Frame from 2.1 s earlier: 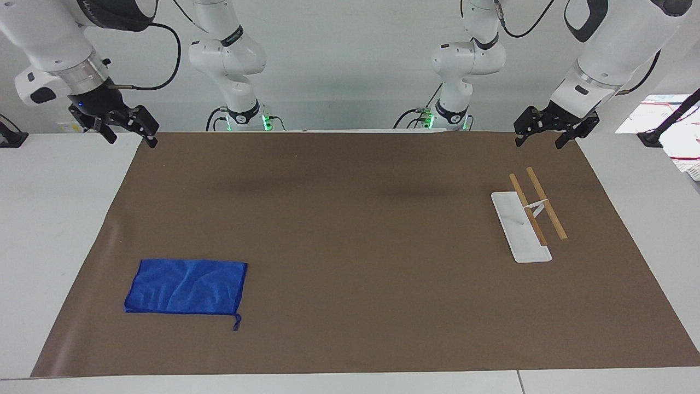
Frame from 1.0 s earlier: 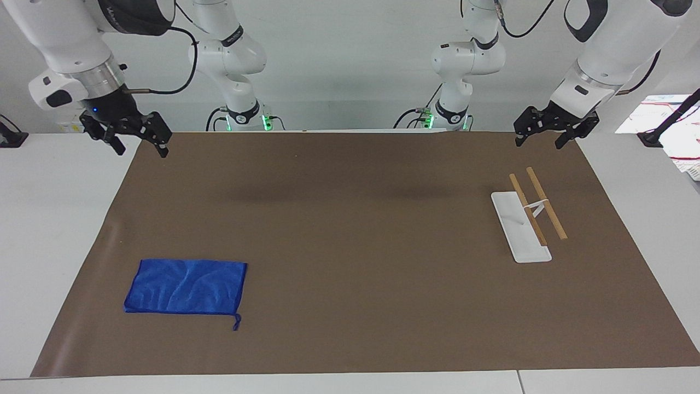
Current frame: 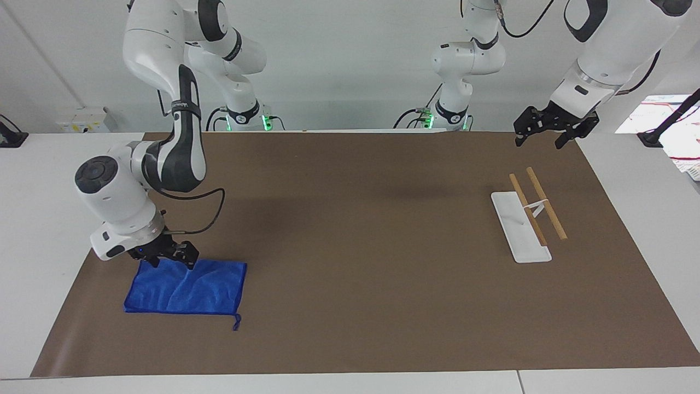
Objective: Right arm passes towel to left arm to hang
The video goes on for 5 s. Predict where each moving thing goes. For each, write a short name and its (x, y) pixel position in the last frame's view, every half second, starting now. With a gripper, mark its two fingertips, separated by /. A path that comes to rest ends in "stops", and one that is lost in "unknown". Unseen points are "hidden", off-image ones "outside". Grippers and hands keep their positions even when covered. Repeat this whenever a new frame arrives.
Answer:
blue towel: (187, 287) (187, 287) (187, 287) (189, 286) (199, 280) (240, 261) (322, 231) (393, 201) (426, 186) stops
robot's left gripper: (520, 143)/(557, 145) (520, 143)/(557, 145) (520, 143)/(557, 145) (520, 143)/(557, 145) (520, 143)/(557, 145) (520, 143)/(557, 145) (520, 143)/(557, 145) (516, 140)/(553, 142) (502, 139)/(534, 140) (478, 172)/(491, 162) (474, 190)/(473, 169)
robot's right gripper: (159, 265)/(191, 267) (164, 277)/(190, 280) (173, 279)/(197, 282) (182, 280)/(190, 281) (189, 273)/(191, 273) (227, 253)/(229, 253) (315, 223)/(317, 224) (389, 191)/(391, 192) (422, 176)/(424, 177) stops

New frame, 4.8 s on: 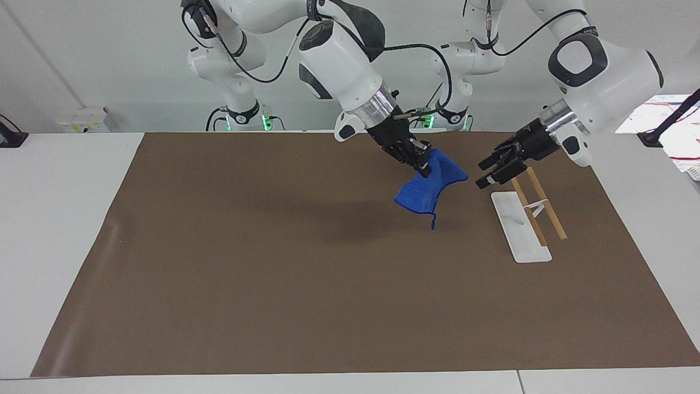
blue towel: (430, 183) (429, 184) (428, 184) (430, 188) (442, 197) (472, 207) (486, 205) (498, 221) (516, 214) (543, 216) (566, 214)
robot's left gripper: (480, 185)/(482, 168) (464, 190)/(462, 168) (454, 187)/(452, 178) (456, 185)/(456, 184) (464, 183)/(464, 183) (485, 182)/(486, 181) (502, 187)/(503, 187) (522, 195)/(523, 195) (536, 194)/(536, 194) (570, 193)/(571, 193) (604, 191)/(604, 191)
robot's right gripper: (425, 175)/(427, 175) (425, 176)/(426, 176) (425, 176)/(426, 177) (424, 177)/(426, 177) (418, 177)/(430, 179) (386, 189)/(417, 191) (290, 225)/(324, 227) (215, 225)/(252, 231) (156, 205)/(196, 211) (128, 159)/(169, 164) (139, 149)/(177, 152)

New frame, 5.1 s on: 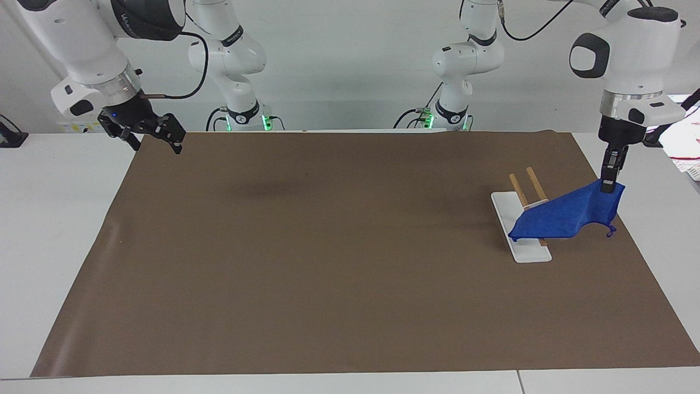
blue towel: (570, 213) (566, 214) (554, 208) (542, 204) (532, 204) (538, 203) (560, 203) (559, 211) (557, 215) stops
robot's left gripper: (608, 191)/(608, 190) (603, 192)/(603, 192) (587, 185)/(587, 184) (576, 181)/(575, 180) (562, 179)/(561, 178) (574, 176)/(573, 176) (611, 172)/(610, 172) (607, 185)/(606, 185) (600, 193)/(599, 193) stops

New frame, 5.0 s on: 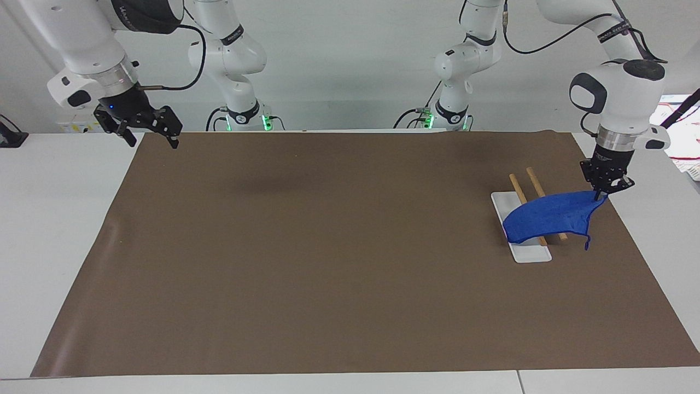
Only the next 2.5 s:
blue towel: (553, 217) (538, 224) stops
robot's left gripper: (600, 199)/(598, 197) (612, 203)/(587, 188) (612, 207)/(593, 187) (561, 215)/(567, 196) (526, 193)/(553, 181) (524, 160)/(560, 155)

